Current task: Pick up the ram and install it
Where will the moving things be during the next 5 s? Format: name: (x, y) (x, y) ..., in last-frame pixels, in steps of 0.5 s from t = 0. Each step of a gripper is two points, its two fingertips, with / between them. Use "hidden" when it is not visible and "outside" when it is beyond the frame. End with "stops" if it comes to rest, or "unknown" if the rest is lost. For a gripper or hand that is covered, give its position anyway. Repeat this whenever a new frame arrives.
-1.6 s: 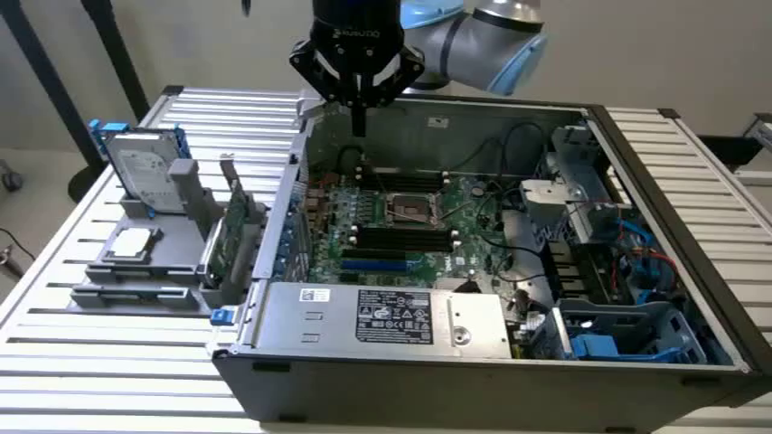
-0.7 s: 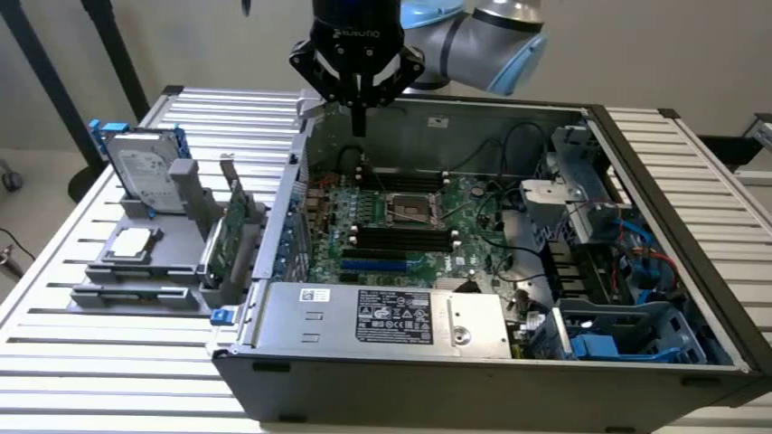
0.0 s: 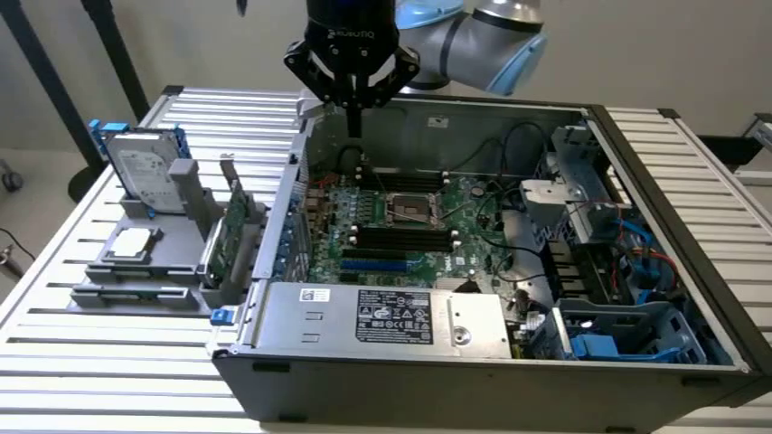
gripper: (357, 132)/(357, 131) (338, 134)/(337, 134) (317, 136)/(316, 136) (296, 138)/(295, 138) (274, 140)/(273, 140) (253, 142)/(252, 142) (230, 144)/(230, 144) (208, 146)/(208, 146) (186, 147)/(186, 147) (164, 148)/(163, 148) (141, 150)/(140, 150)

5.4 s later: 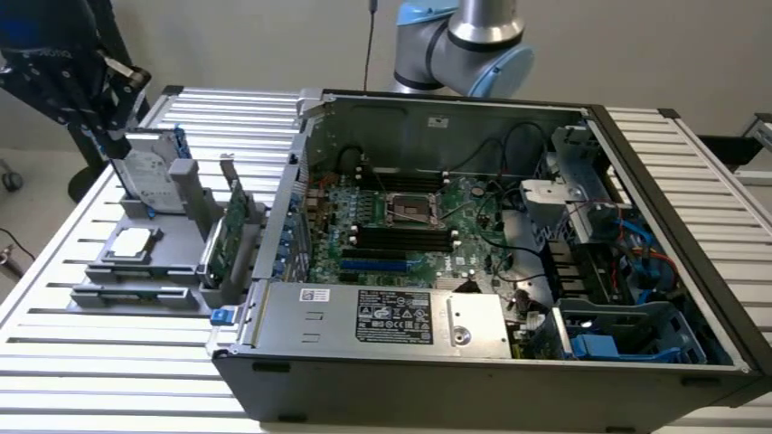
gripper: (125, 151)/(125, 151) (118, 154)/(117, 153) (114, 155)/(113, 155) (111, 157)/(110, 157) (108, 157)/(108, 157) (106, 158)/(106, 158) (106, 158)/(105, 158) (106, 158)/(105, 158) (105, 158)/(104, 158) stops

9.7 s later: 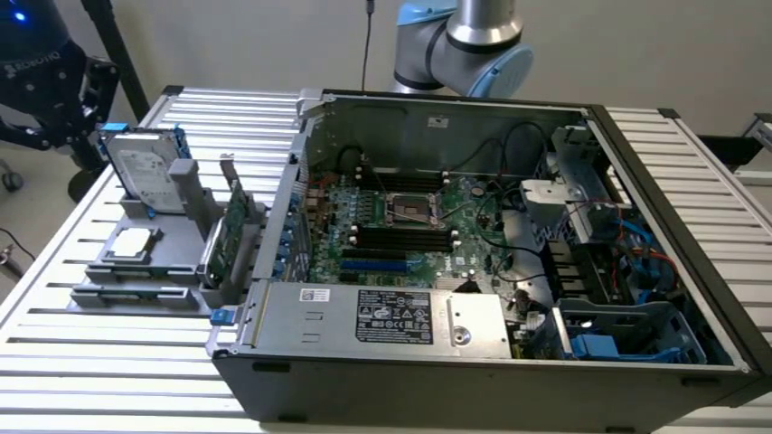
gripper: (93, 163)/(92, 163) (92, 163)/(91, 164) (91, 164)/(90, 165) (89, 168)/(89, 168) (90, 172)/(90, 173) (91, 178)/(91, 179) (92, 184)/(91, 184) (82, 190)/(82, 190) (78, 196)/(78, 196) (80, 200)/(79, 201) (82, 205)/(81, 205)

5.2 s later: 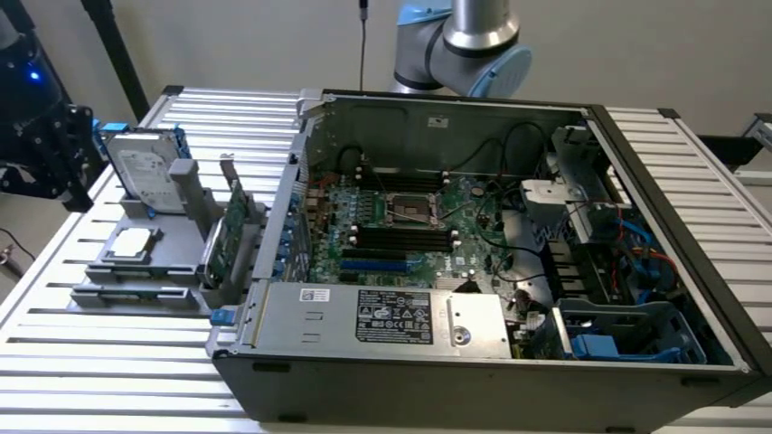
gripper: (83, 206)/(83, 207) (86, 211)/(86, 212) (95, 215)/(89, 222) (104, 215)/(88, 236) (106, 223)/(87, 249) (108, 233)/(89, 259) (112, 240)/(94, 266) (115, 246)/(98, 272) (116, 251)/(99, 277) (116, 255)/(100, 281) (114, 261)/(97, 288)

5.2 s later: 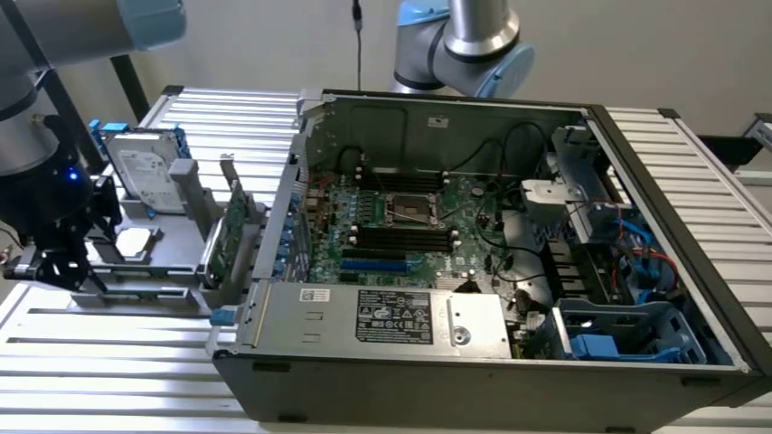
gripper: (113, 264)/(96, 291) (113, 271)/(96, 299) (116, 276)/(99, 304) (120, 280)/(104, 307) (124, 281)/(108, 309) (126, 281)/(111, 308) (127, 280)/(113, 308) (127, 280)/(114, 308) (130, 281)/(117, 308) stops

